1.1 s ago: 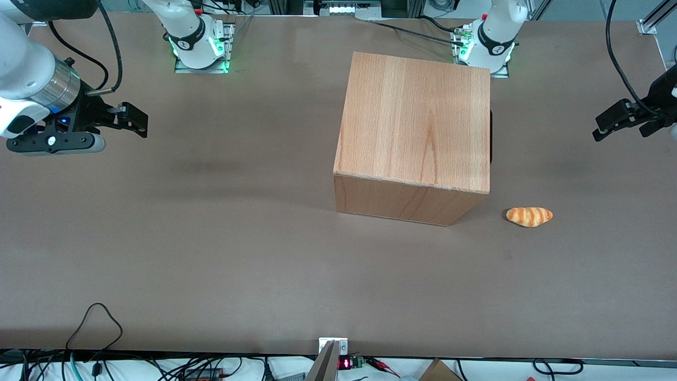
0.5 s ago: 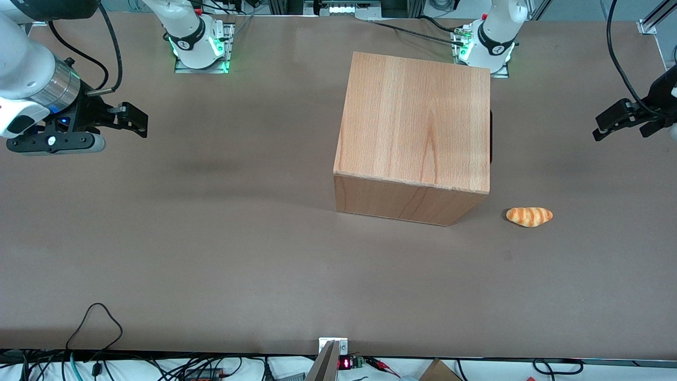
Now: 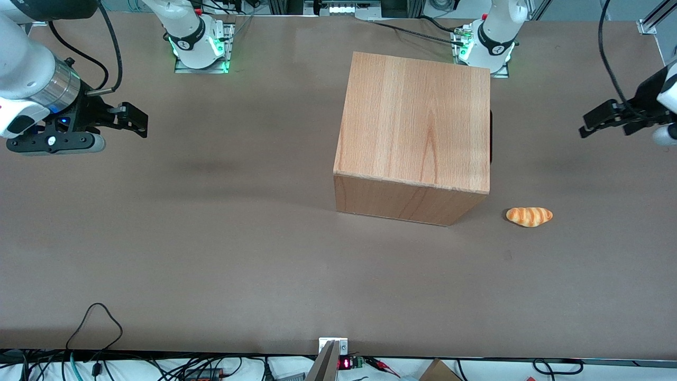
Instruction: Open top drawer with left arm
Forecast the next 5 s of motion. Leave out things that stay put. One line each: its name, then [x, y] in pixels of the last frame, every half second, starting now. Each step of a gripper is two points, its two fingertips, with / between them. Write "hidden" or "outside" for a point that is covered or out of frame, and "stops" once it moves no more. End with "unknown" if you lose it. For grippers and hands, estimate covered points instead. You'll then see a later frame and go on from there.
wooden top drawer: [442, 142] [442, 142] [442, 142] [442, 142] [442, 142] [442, 142] [451, 142] [463, 143] [479, 145] [502, 147] [525, 150]
right gripper: [582, 135]/[626, 132] [544, 143]/[583, 142] [507, 150]/[540, 152] [495, 150]/[527, 153] [491, 148]/[510, 148] [491, 146]/[497, 146] [500, 148]/[505, 148] [513, 151]/[517, 151] [529, 153]/[533, 153] [553, 155]/[558, 155] [578, 157]/[582, 157]

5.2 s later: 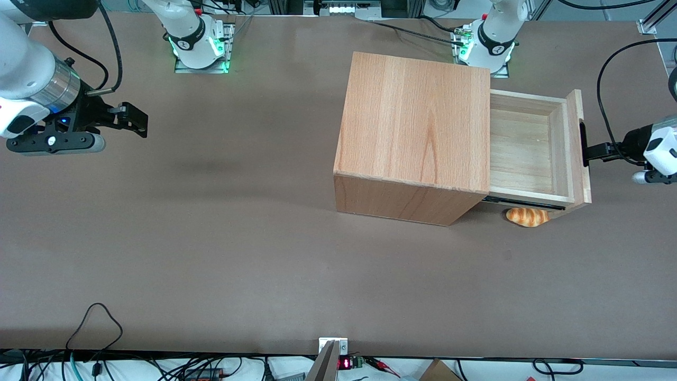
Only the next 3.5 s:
right gripper: [585, 158]/[589, 158] [593, 157]/[609, 159] [600, 157]/[629, 160] [608, 157]/[650, 161] [599, 147]/[646, 150] [599, 136]/[649, 138] stops

